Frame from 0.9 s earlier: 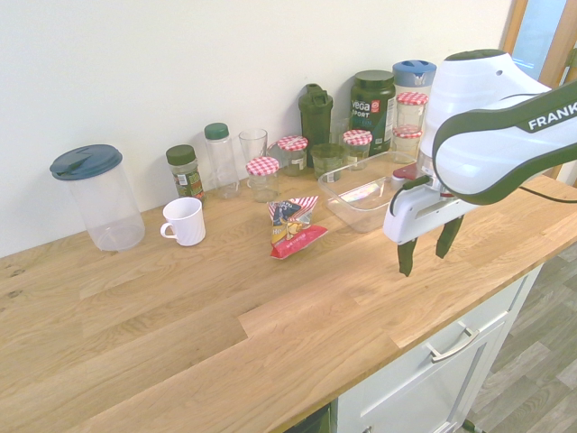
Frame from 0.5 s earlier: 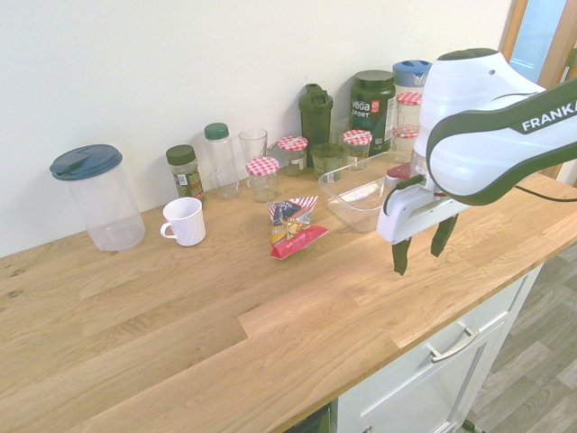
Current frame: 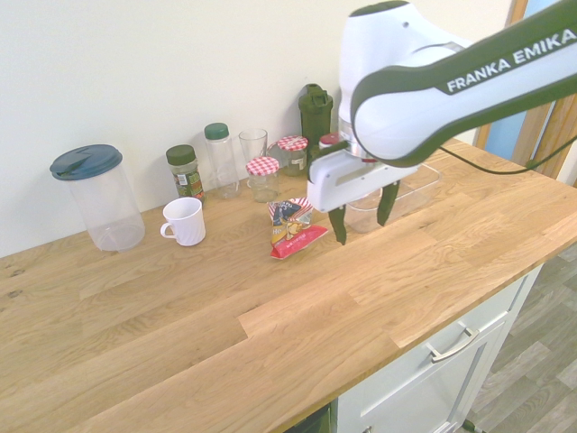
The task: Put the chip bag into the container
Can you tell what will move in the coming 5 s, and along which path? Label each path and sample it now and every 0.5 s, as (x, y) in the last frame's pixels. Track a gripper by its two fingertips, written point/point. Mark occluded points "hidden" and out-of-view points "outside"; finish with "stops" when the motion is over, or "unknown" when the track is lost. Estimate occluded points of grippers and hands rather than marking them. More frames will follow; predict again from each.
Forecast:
red chip bag: (294, 227) (294, 227) (294, 227) (294, 227) (295, 229) (296, 229) (299, 229) (302, 227) (299, 226) (307, 216) (339, 180)
robot gripper: (343, 244)/(381, 225) (286, 213)/(327, 197) (271, 204)/(310, 189) (272, 205)/(308, 190) (278, 216)/(312, 201) (282, 217)/(308, 206) (288, 215)/(302, 209) (294, 215)/(299, 213) (291, 209)/(294, 207) (297, 196)/(300, 194) (329, 163)/(333, 161)

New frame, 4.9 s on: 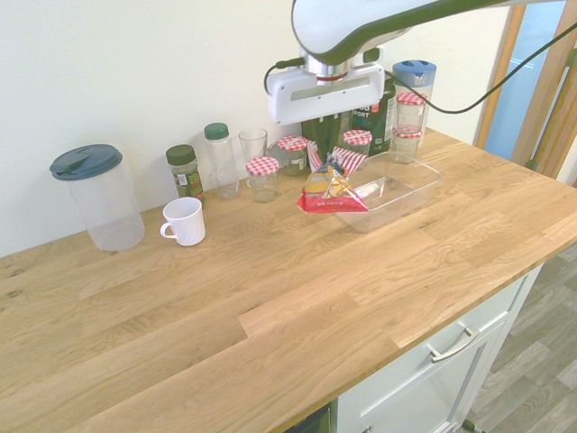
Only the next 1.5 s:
red chip bag: (333, 181) (378, 172) (383, 181) (385, 191)
robot gripper: (323, 163)/(326, 161) (371, 158)/(375, 157) (376, 168)/(379, 167) (377, 179)/(381, 178)

